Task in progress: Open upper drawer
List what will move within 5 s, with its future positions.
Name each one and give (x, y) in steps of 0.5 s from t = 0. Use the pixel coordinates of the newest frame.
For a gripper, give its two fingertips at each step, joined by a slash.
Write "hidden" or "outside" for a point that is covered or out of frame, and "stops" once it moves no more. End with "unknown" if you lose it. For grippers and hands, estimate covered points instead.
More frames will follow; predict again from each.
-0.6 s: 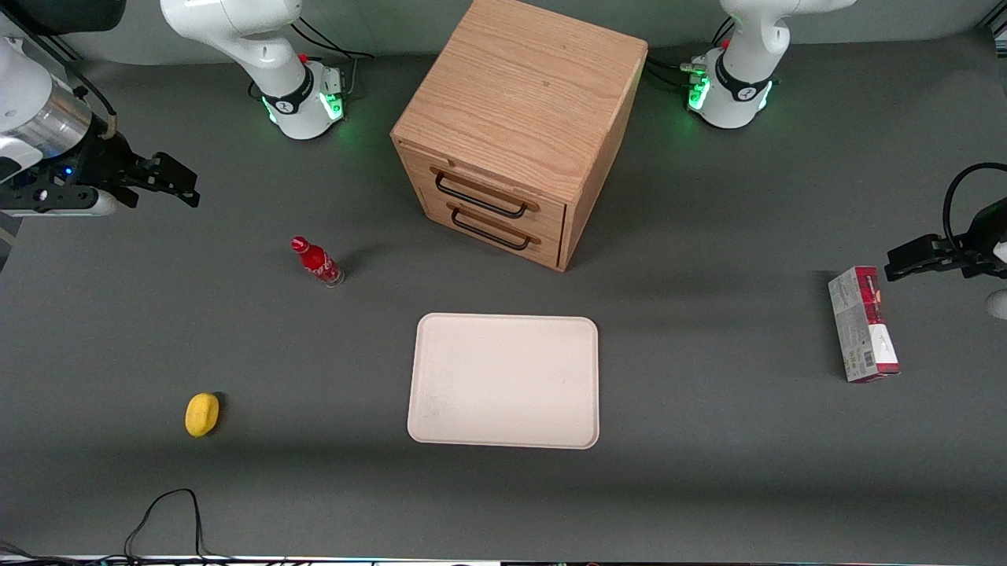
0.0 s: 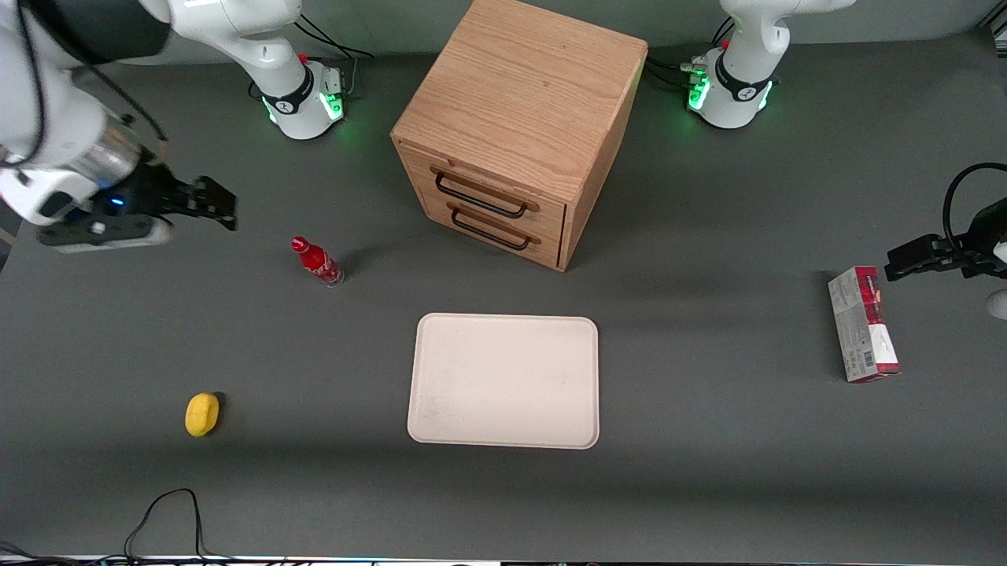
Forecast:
wooden upper drawer with black handle: (502, 154) (502, 154) (502, 154) (502, 154) (502, 154) (498, 161) (474, 208) (469, 218) stops
left gripper: (233, 226)/(234, 203) (351, 214)/(341, 192) (468, 202)/(448, 181) (494, 202)/(473, 183) (496, 204)/(477, 187) (491, 212)/(473, 196) (447, 250)/(429, 236) (392, 289)/(367, 277) (392, 277)/(370, 266) (301, 279)/(285, 265) (212, 264)/(211, 239)

